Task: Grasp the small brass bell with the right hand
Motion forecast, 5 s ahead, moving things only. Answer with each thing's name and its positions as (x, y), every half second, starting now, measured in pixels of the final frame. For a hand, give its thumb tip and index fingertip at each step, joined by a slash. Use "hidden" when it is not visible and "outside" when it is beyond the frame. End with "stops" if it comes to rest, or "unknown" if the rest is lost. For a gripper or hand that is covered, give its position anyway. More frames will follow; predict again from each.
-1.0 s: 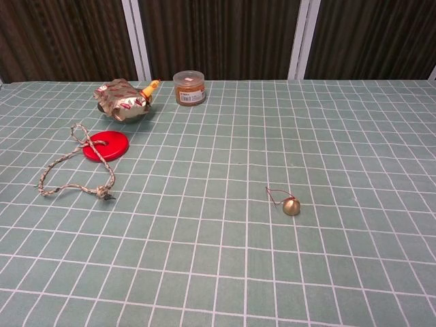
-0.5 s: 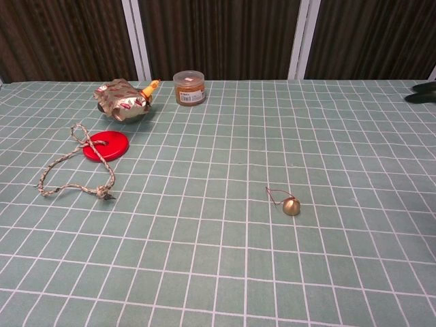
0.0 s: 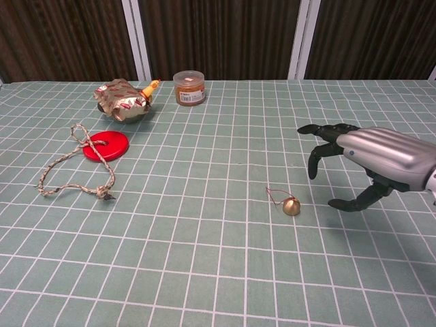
small brass bell with red string: (292, 206) (292, 206) (292, 206) (292, 206) (293, 206) (284, 192) (286, 178) (310, 181) (295, 202) (297, 206) (300, 210)
five-fingered robot hand: (330, 203)/(312, 177) (307, 201)/(296, 188) (296, 204)/(290, 194) (294, 201)/(291, 196) (293, 200)/(292, 196) (284, 185)/(283, 181) (293, 171)/(291, 167) (307, 172)/(306, 168) (297, 195)/(296, 191) outside outside

